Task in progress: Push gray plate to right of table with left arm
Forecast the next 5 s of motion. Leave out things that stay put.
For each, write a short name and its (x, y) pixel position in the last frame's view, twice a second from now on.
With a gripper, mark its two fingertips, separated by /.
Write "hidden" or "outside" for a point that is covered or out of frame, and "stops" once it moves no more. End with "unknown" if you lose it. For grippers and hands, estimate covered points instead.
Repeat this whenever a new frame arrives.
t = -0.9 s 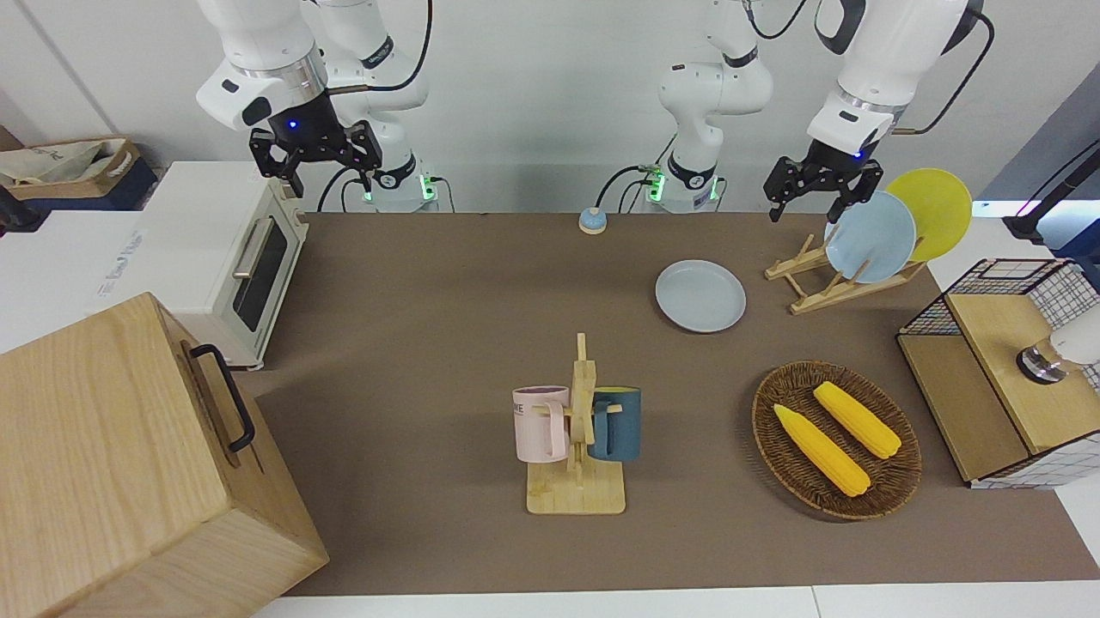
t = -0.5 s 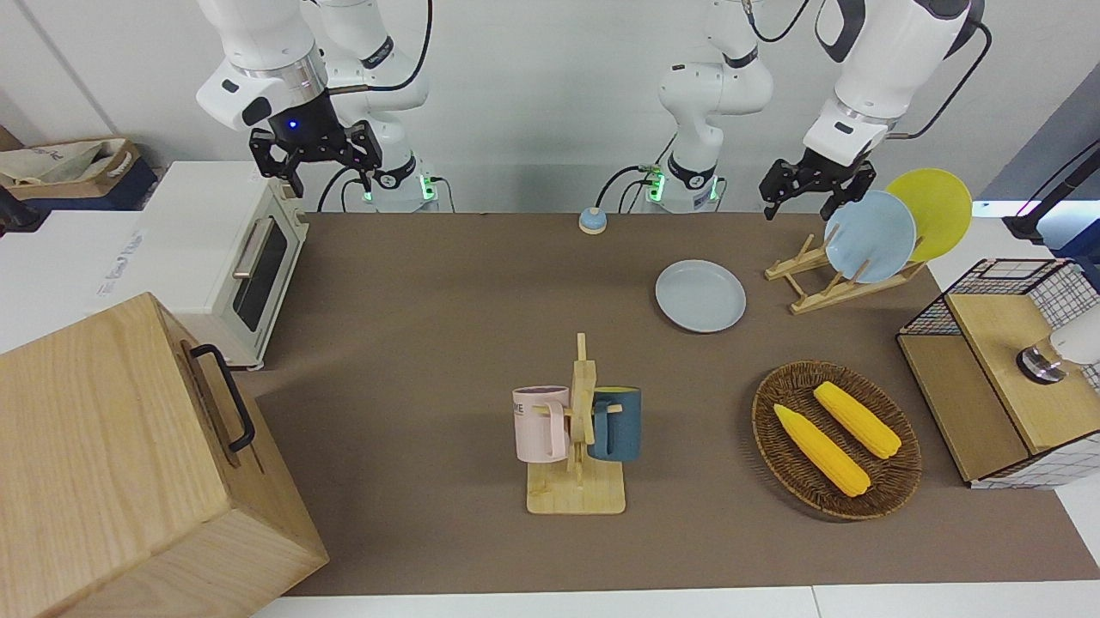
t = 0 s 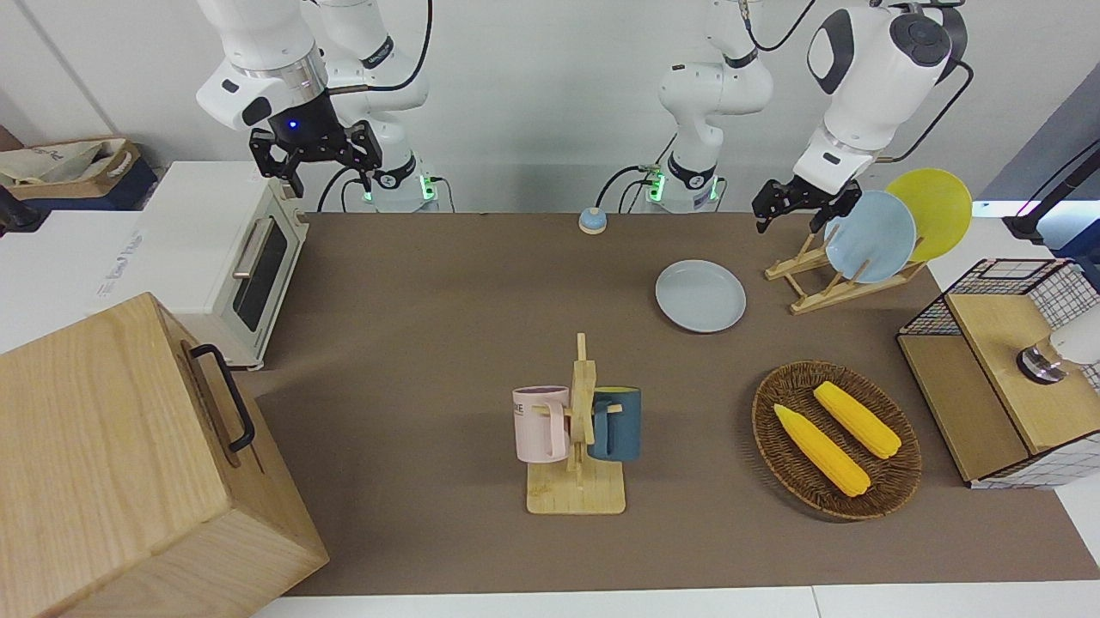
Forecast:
gray plate: (699, 295) (699, 295) (699, 295) (699, 295) (699, 295) (696, 297) (647, 297) (590, 299) (522, 299) (476, 299) (468, 300)
robot's left gripper: (761, 229)/(810, 228) (743, 254)/(788, 253) (727, 279)/(768, 277) (719, 293)/(758, 291) (729, 298)/(741, 298) (733, 298)/(736, 298) (693, 297)/(694, 297) (628, 295)/(630, 294) (556, 293)/(558, 293) (507, 290)/(509, 290) (493, 294)/(495, 293)

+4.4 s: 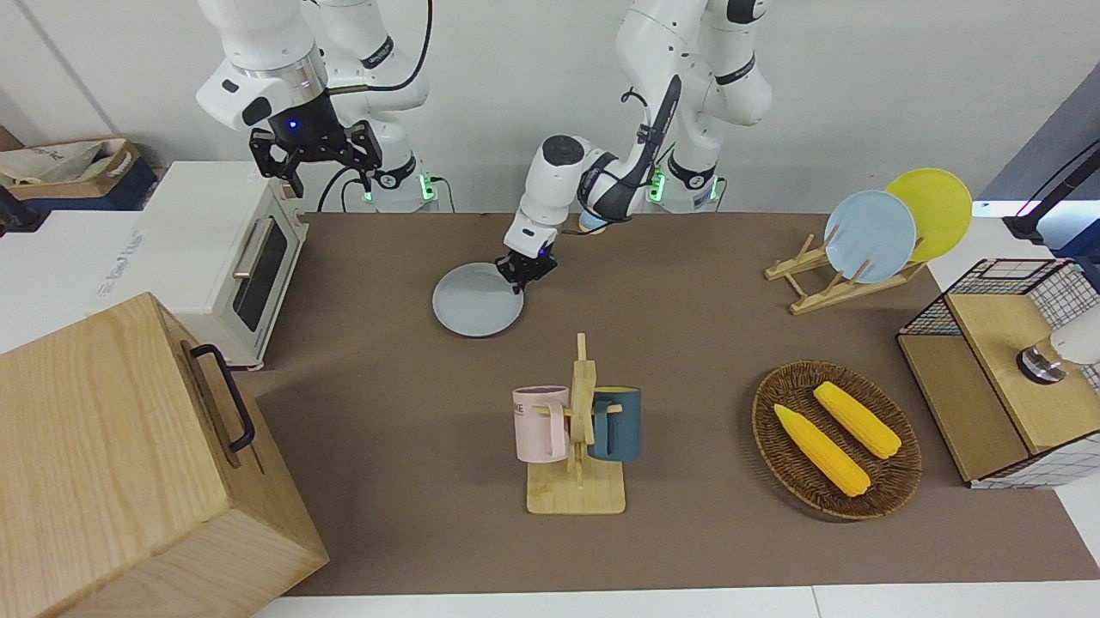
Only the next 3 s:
gray plate: (478, 299) (470, 300) (461, 301) stops
robot's left gripper: (515, 291)/(516, 291) (493, 293)/(495, 293) (488, 297)/(507, 294) (500, 301)/(540, 296) (551, 295)/(593, 291) (645, 280)/(689, 279) (729, 247)/(779, 249)

